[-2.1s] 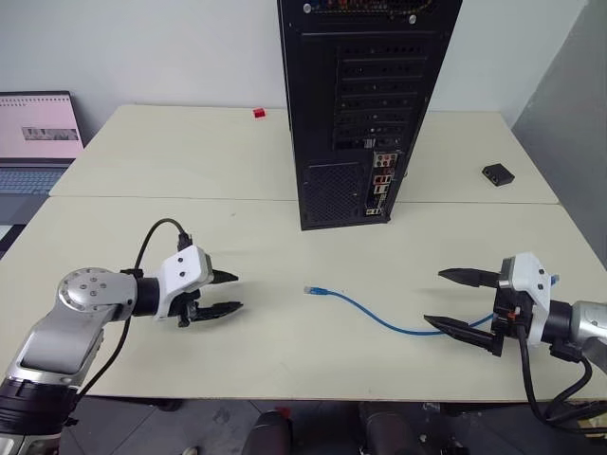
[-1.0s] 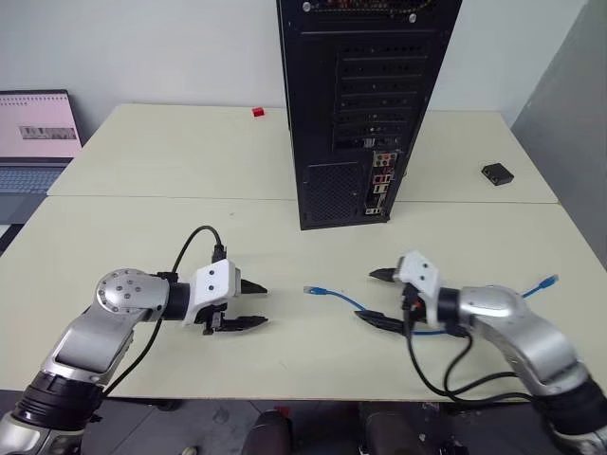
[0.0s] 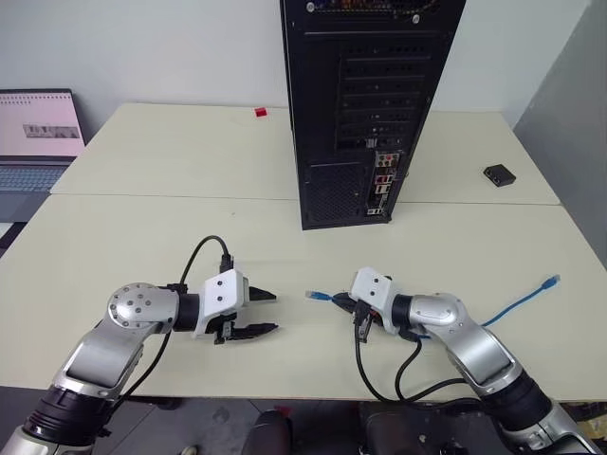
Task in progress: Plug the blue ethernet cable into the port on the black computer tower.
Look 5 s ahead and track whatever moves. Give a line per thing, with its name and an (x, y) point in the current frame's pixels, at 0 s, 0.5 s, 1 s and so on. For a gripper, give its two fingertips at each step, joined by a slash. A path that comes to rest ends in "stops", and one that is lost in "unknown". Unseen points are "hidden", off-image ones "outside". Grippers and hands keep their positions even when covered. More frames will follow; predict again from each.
blue ethernet cable: (435, 334) (429, 334) (425, 333) (425, 333) (430, 334) (434, 330) (434, 330) (432, 333) (435, 321) (438, 306) (439, 296)
left gripper: (277, 297)/(279, 326) (291, 281)/(293, 306) (303, 286)/(303, 301) (303, 290)/(303, 298) (318, 275)/(317, 286) (328, 263)/(324, 276) (326, 263)/(323, 275) (326, 264)/(323, 276) (317, 250)/(328, 268) (306, 231)/(333, 255) (301, 217)/(337, 244)
right gripper: (333, 297)/(332, 300) (325, 294)/(323, 298) (321, 291)/(319, 296) (321, 291)/(320, 297) (345, 264)/(333, 289) (335, 266)/(325, 284) (333, 267)/(327, 277) (335, 270)/(329, 277) (352, 245)/(346, 251) (373, 214)/(366, 218) (383, 192)/(376, 195)

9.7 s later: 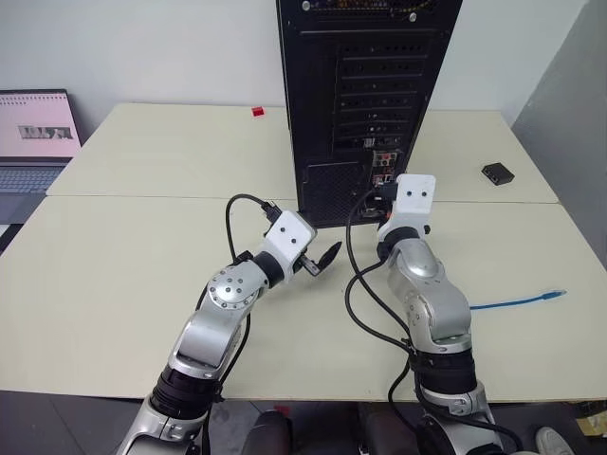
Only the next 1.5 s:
left gripper: (303, 213)/(341, 241) (304, 212)/(342, 241) (304, 213)/(342, 242) (282, 205)/(321, 241)
right gripper: (382, 186)/(376, 189) (379, 182)/(373, 185) (377, 181)/(370, 184) (414, 198)/(366, 211)

